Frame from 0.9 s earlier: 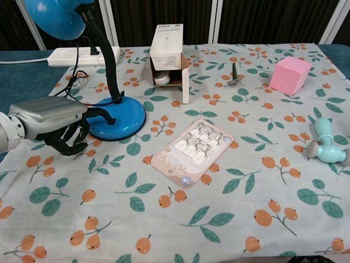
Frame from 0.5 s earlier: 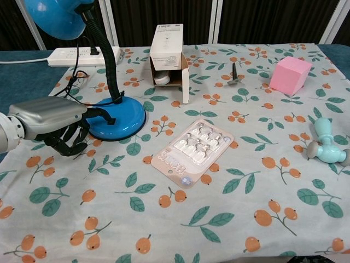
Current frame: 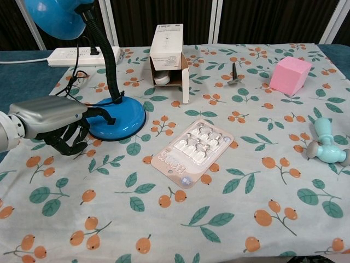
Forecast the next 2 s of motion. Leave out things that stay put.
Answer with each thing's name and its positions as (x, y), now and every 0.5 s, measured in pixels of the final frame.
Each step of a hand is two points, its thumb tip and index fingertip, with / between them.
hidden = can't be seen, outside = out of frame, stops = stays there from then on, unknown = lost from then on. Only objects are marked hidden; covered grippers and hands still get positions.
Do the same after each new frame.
five-fingered robot hand: (86, 145)/(112, 121) (86, 145)/(112, 121) (86, 146)/(112, 122) (84, 138)/(111, 103) (80, 123)/(108, 73)

